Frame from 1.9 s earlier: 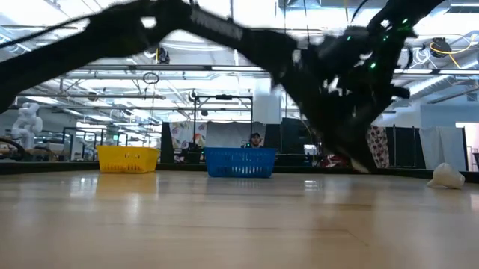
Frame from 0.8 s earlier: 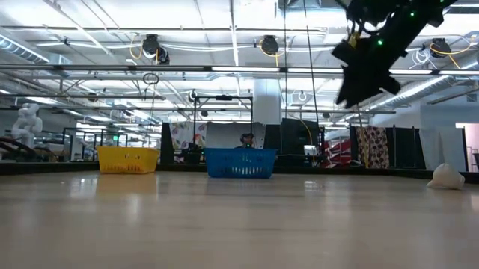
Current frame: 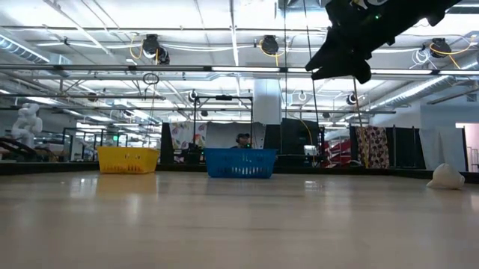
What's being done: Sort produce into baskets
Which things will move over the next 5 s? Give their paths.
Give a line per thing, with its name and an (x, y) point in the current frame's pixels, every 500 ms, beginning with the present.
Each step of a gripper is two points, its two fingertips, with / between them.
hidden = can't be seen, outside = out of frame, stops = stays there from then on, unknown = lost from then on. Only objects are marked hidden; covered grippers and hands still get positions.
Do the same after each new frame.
white garlic bulb: hidden hidden hidden hidden hidden hidden hidden hidden hidden (214, 83) (73, 3)
robot's left gripper: outside outside (257, 77)/(252, 68) (436, 119)/(471, 115) outside outside outside outside outside (229, 116)/(214, 106) (44, 10)/outside
robot's right gripper: (305, 70)/(310, 78) (304, 65)/(309, 74) (322, 5)/(324, 21) outside/(345, 10) (348, 3)/(348, 18) (345, 3)/(346, 17) (347, 8)/(348, 21) (345, 4)/(347, 18) (346, 9)/(348, 23) (343, 9)/(345, 23) (341, 9)/(343, 23)

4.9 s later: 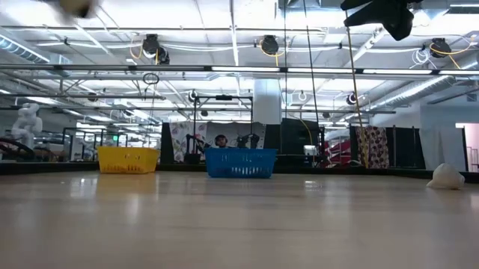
robot's left gripper: (88, 23)/(53, 9) outside outside outside outside (223, 115)/(214, 122) (360, 118)/(375, 121) (439, 134)/outside (444, 169)/outside (441, 185)/outside (462, 183)/outside
robot's right gripper: (341, 9)/(343, 24) outside/(335, 8) (326, 2)/(328, 14) (323, 7)/(326, 18) (323, 6)/(326, 17) outside/(332, 14) (335, 2)/(336, 18) (339, 1)/(339, 17) (338, 0)/(338, 16) stops

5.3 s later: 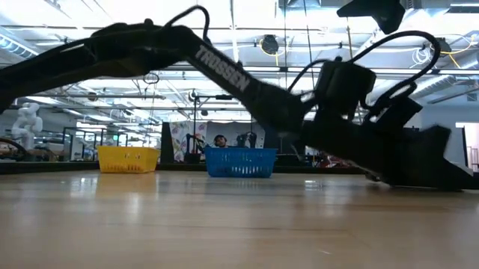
white garlic bulb: hidden (369, 171) (235, 128) (147, 69) hidden hidden hidden hidden hidden hidden hidden
robot's left gripper: (470, 182)/outside (378, 193)/(381, 190) (236, 157)/(223, 158) (71, 59)/(56, 54) outside outside outside (153, 27)/(132, 16) (201, 60)/(192, 51) (165, 50)/(159, 35) (140, 63)/(132, 48)
robot's right gripper: outside/(337, 14) outside/(337, 13) outside/(332, 4) outside/(323, 2) outside outside/(292, 0) (280, 5)/(282, 18) (249, 36)/(253, 48) (245, 51)/(247, 59) (291, 50)/(291, 50) (323, 41)/(323, 41)

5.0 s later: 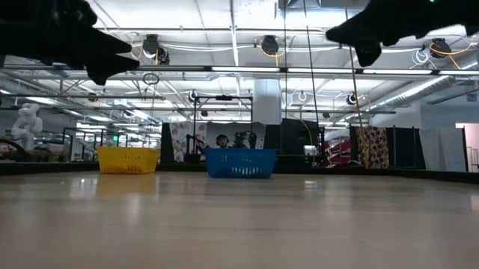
robot's left gripper: (140, 63)/(132, 48) (134, 67)/(124, 51) (130, 83)/(120, 69) (127, 75)/(116, 58) (121, 75)/(109, 58) (121, 78)/(110, 62) (128, 74)/(119, 59) stops
robot's right gripper: (323, 41)/(323, 41) (339, 71)/(339, 71) (348, 100)/(348, 100) (359, 94)/(359, 94) (368, 95)/(368, 95) (373, 85)/(373, 85) (370, 87)/(370, 87) stops

